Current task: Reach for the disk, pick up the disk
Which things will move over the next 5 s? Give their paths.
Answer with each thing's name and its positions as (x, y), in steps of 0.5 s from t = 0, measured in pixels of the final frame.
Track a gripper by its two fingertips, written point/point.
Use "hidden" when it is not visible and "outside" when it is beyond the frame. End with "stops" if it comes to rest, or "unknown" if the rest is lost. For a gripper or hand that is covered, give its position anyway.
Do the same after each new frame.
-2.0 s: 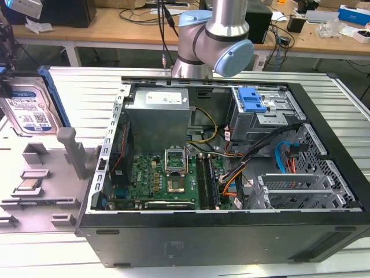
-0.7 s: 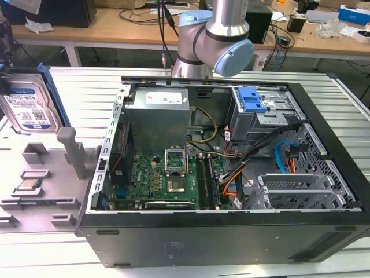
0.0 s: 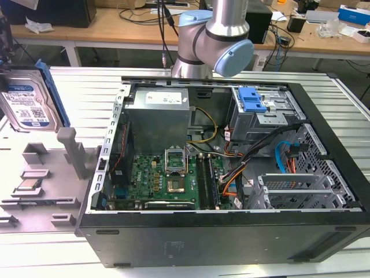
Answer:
hard disk in blue caddy: (28, 99) (22, 85) (18, 75) (17, 70) (15, 65) (12, 59) (10, 53) (7, 47) (5, 42) (3, 37) (1, 30)
gripper: (13, 89)/(6, 98) (11, 86)/(4, 95) (1, 65)/outside outside outside outside outside outside outside outside outside

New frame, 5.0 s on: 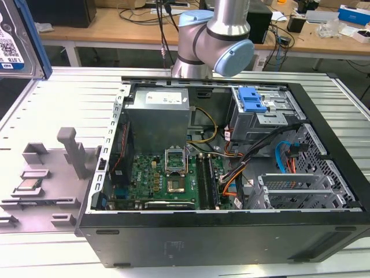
hard disk in blue caddy: (1, 30) (4, 30) (10, 31) (23, 31) (37, 32) (49, 32) (61, 32) (75, 33) (90, 33) (104, 34) (116, 34)
gripper: outside outside outside (0, 14)/outside (14, 14)/(5, 22) (26, 15)/(18, 22) (38, 15)/(30, 22) (54, 15)/(47, 22) (68, 15)/(63, 22) (84, 15)/(79, 22) (97, 15)/(92, 22)

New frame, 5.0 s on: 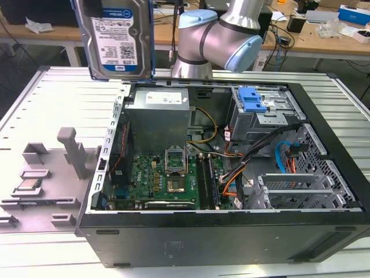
hard disk in blue caddy: (116, 34) (129, 35) (140, 35) (151, 35) (168, 36) (180, 36) (191, 37) (204, 37) (217, 37) (231, 38) (244, 38)
gripper: (97, 15)/(92, 22) (112, 15)/(108, 22) (123, 15)/(120, 22) (132, 15)/(130, 22) (149, 15)/(148, 22) (163, 15)/(163, 22) (173, 15)/(173, 22) (186, 16)/(187, 23) (202, 16)/(204, 23) (214, 16)/(217, 23) (227, 16)/(230, 23)

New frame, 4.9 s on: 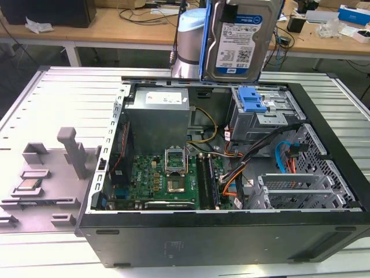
hard disk in blue caddy: (240, 38) (256, 39) (270, 39) (284, 39) (291, 40) (297, 41) (304, 42) (308, 44) (311, 46) (313, 49) (315, 52)
gripper: (224, 16)/(227, 23) (240, 17)/(244, 23) (256, 17)/(260, 23) (271, 17)/(276, 24) (283, 17)/(289, 24) (290, 17)/(296, 24) (292, 20)/(298, 27) (294, 22)/(301, 29) (296, 24)/(303, 32) (299, 27)/(307, 35) (301, 30)/(309, 38)

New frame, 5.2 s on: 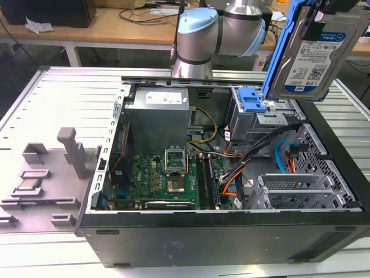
hard disk in blue caddy: (316, 53) (318, 55) (320, 58) (323, 61) (325, 64) (328, 67) (331, 71) (335, 77) (338, 82) (342, 87) (345, 92)
gripper: (302, 30)/(310, 38) (304, 32)/(312, 41) (306, 35)/(314, 43) (309, 37)/(317, 46) (311, 39)/(319, 48) (315, 43)/(324, 53) (317, 47)/(327, 57) (320, 50)/(330, 60) (323, 54)/(333, 65) (328, 61)/(339, 73) (334, 69)/(346, 82)

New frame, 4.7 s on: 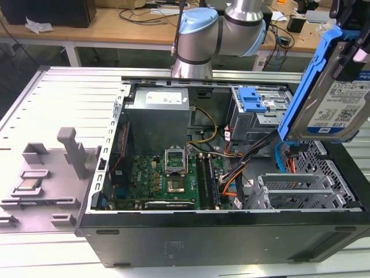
hard disk in blue caddy: (343, 89) (346, 94) (348, 101) (349, 105) (349, 108) (350, 110) (350, 114) (350, 117) (350, 121) (350, 125) (349, 129)
gripper: (331, 64)/(342, 76) (335, 71)/(347, 84) (337, 76)/(349, 90) (337, 80)/(350, 95) (338, 84)/(350, 98) (338, 87)/(351, 101) (339, 91)/(351, 106) (339, 94)/(352, 110) (339, 98)/(352, 113) (339, 104)/(352, 120) (339, 107)/(352, 124)

